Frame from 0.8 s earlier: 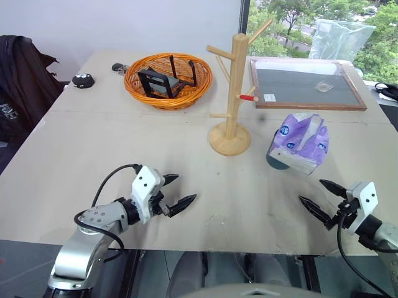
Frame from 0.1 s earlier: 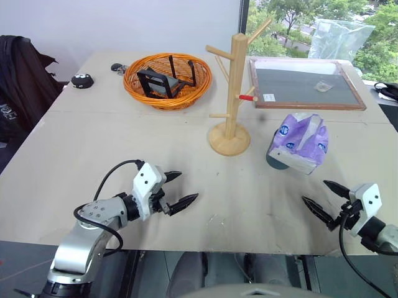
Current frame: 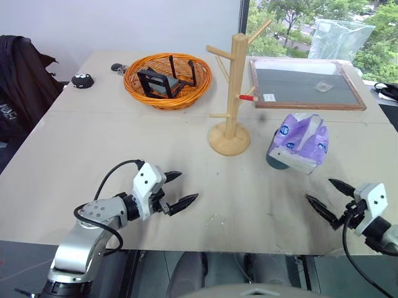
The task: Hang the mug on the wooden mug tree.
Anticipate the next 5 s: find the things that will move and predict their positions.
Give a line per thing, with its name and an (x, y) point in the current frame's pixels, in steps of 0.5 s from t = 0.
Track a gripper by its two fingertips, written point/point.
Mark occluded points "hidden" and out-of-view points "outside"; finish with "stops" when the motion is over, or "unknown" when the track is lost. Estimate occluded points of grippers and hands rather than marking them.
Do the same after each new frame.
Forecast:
purple tissue pack: (300, 143) (300, 143) (302, 140) (310, 137) (347, 130) (362, 142) (362, 145) stops
teal mug with yellow interior: (287, 148) (287, 148) (287, 148) (287, 148) (287, 148) (287, 148) (287, 148) (289, 147) (288, 144) (274, 135) (256, 125)
left gripper: (182, 173)/(198, 194) (204, 157)/(216, 187) (211, 150)/(223, 183) (213, 146)/(226, 179) (235, 133)/(248, 170) (237, 131)/(251, 164) (230, 136)/(245, 166) (227, 138)/(243, 168) (225, 134)/(243, 163) (211, 128)/(230, 156) (188, 124)/(208, 152)
right gripper: (328, 179)/(305, 194) (317, 152)/(295, 181) (307, 147)/(293, 165) (311, 146)/(306, 148) (352, 127)/(347, 129) (363, 125)/(346, 139) (336, 141)/(318, 151) (313, 149)/(301, 155) (306, 139)/(301, 144) (290, 123)/(288, 128) (272, 113)/(270, 117)

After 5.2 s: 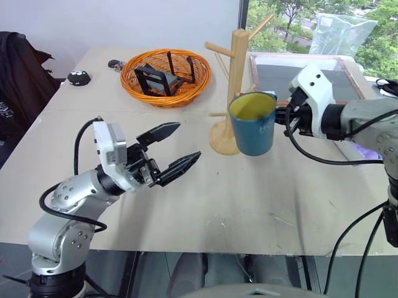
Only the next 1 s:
teal mug with yellow interior: (252, 123) (234, 121) (242, 122)
left gripper: (180, 124)/(201, 152) (179, 125)/(200, 154) (180, 140)/(201, 165)
right gripper: (267, 112)/(266, 116) (255, 101)/(250, 111) (290, 111)/(273, 131)

